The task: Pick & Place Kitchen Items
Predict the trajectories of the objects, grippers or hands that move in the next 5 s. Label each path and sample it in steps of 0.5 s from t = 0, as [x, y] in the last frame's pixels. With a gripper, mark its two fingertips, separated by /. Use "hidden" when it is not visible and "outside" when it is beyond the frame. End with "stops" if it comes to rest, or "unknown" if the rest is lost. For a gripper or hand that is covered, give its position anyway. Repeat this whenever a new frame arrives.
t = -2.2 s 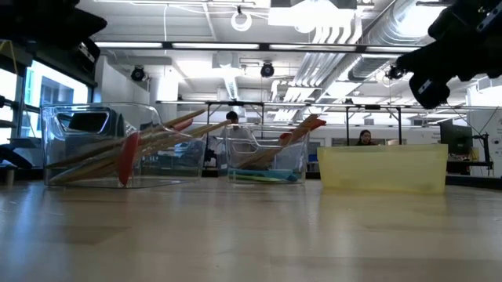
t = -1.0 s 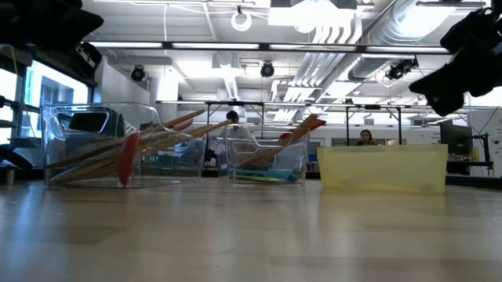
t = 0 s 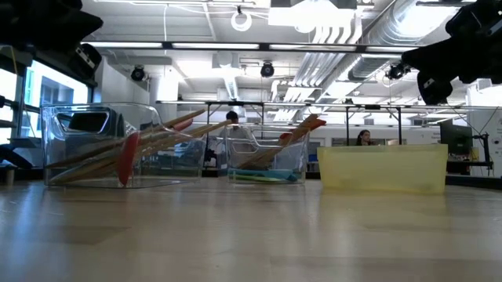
left gripper: [103, 21]/[102, 23] [80, 13]/[79, 15] [118, 48]/[117, 51] [131, 69]/[130, 72] stops

